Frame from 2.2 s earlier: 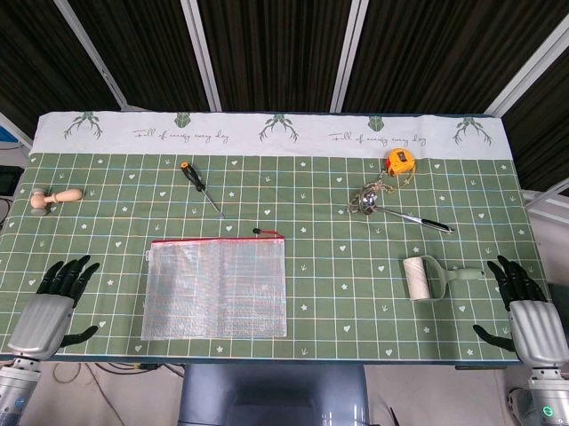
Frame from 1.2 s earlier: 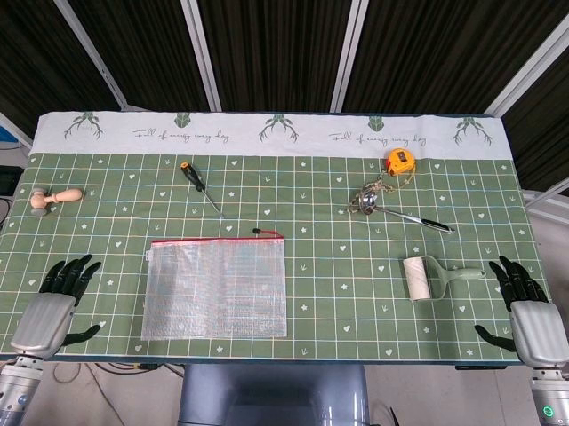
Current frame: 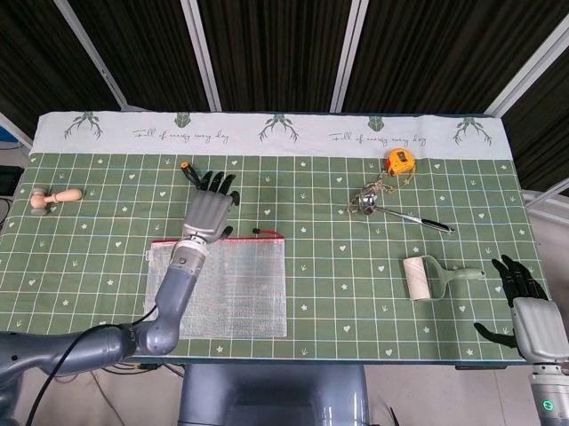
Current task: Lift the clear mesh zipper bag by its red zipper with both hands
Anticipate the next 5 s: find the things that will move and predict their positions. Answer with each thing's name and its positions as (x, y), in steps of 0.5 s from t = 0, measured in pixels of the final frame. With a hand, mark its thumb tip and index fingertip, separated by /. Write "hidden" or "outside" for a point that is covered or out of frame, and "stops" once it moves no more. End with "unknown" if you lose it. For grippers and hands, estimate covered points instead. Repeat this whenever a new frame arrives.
clear mesh bag with red zipper: (216, 288) (216, 288) (216, 288) (216, 288) (216, 288) (216, 288) (226, 282) (240, 273) (258, 266) (265, 266) (269, 265)
left robot hand: (232, 228)/(237, 203) (253, 229)/(256, 213) (259, 229)/(262, 222) (259, 231)/(262, 227) (259, 232)/(261, 229) (263, 230)/(266, 226) (279, 222)/(284, 218) (298, 215)/(304, 210) (317, 210)/(322, 205) (328, 212)/(333, 207) (334, 214)/(339, 209)
right robot hand: (475, 324)/(493, 260) (475, 324)/(494, 260) (476, 324)/(496, 260) (476, 325)/(497, 260) (476, 325)/(497, 261) (476, 326)/(496, 262) (455, 318)/(475, 253) (426, 302)/(443, 245) (378, 270)/(385, 241) (346, 245)/(351, 229) (334, 234)/(337, 224)

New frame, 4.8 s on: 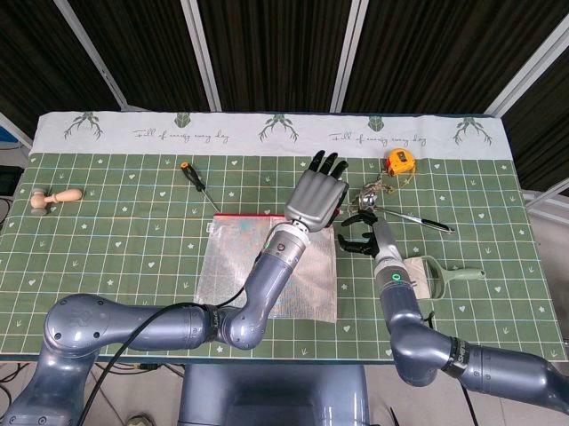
clear mesh bag with red zipper: (269, 265) (269, 265) (269, 265) (268, 265) (269, 265) (274, 262) (280, 259) (298, 256) (304, 253) (313, 239) (312, 218)
left robot hand: (333, 214)/(339, 209) (334, 214)/(340, 209) (333, 214)/(339, 209) (332, 212)/(337, 207) (329, 212)/(335, 207) (315, 214)/(320, 208) (298, 212)/(303, 207) (295, 210)/(300, 205) (289, 209)/(294, 203) (284, 204)/(289, 199) (266, 191)/(270, 185)
right robot hand: (339, 234)/(341, 225) (326, 234)/(332, 223) (326, 228)/(333, 219) (326, 228)/(330, 221) (326, 224)/(331, 214) (326, 218)/(331, 209) (324, 214)/(326, 205) (330, 202)/(329, 195) (336, 194)/(334, 187) (351, 179)/(350, 173) (375, 172)/(375, 166)

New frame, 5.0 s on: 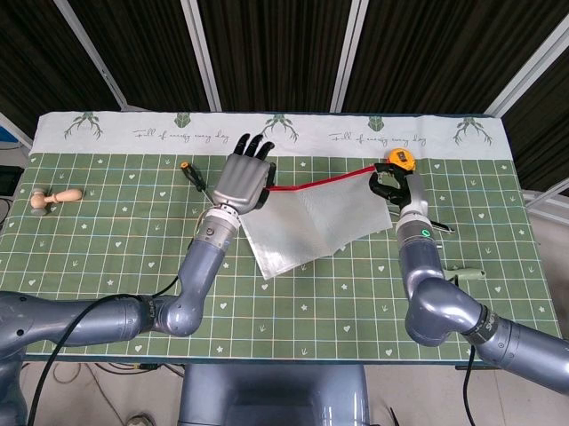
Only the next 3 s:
clear mesh bag with red zipper: (312, 218) (307, 206) (309, 199) (312, 197) (323, 201) (324, 186) (311, 191)
left robot hand: (266, 191)/(270, 185) (231, 177)/(235, 171) (214, 170)/(218, 164) (205, 168)/(208, 162) (204, 186)/(211, 138) (193, 202)/(197, 143) (153, 259)/(159, 199)
right robot hand: (375, 172)/(375, 166) (383, 175)/(385, 168) (393, 172)/(394, 165) (396, 173)/(398, 166) (374, 188)/(410, 160) (385, 209)/(427, 165) (411, 264)/(437, 202)

